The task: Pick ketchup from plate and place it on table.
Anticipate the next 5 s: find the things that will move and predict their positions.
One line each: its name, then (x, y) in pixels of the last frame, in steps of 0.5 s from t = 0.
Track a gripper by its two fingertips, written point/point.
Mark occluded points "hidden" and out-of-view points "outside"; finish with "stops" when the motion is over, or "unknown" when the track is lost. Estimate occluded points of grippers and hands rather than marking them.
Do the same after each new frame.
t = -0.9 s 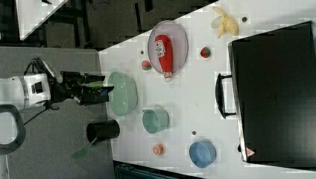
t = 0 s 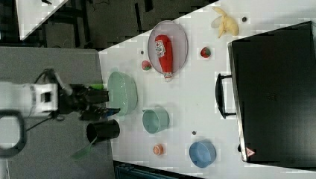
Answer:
red ketchup bottle: (164, 55) (164, 55) (164, 55) (164, 55) (164, 54) (162, 51) (161, 47) (161, 47) (163, 59) (165, 72) (171, 82)
black robot gripper: (120, 110)/(109, 96) (137, 95)/(128, 87) (154, 81)/(148, 78) (168, 70)/(162, 69) (176, 63)/(170, 62) (174, 59)/(167, 59) (173, 55)/(167, 56) (168, 57)/(163, 56) (168, 70)/(162, 71) (167, 84)/(161, 85) (171, 92)/(165, 94)

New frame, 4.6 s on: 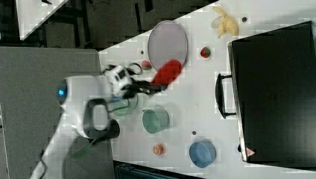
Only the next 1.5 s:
red ketchup bottle: (165, 75) (174, 84) (182, 93) (190, 102)
black robot gripper: (167, 88)/(161, 89) (173, 94)/(167, 96) (179, 100)/(172, 102) (184, 107)/(178, 109)

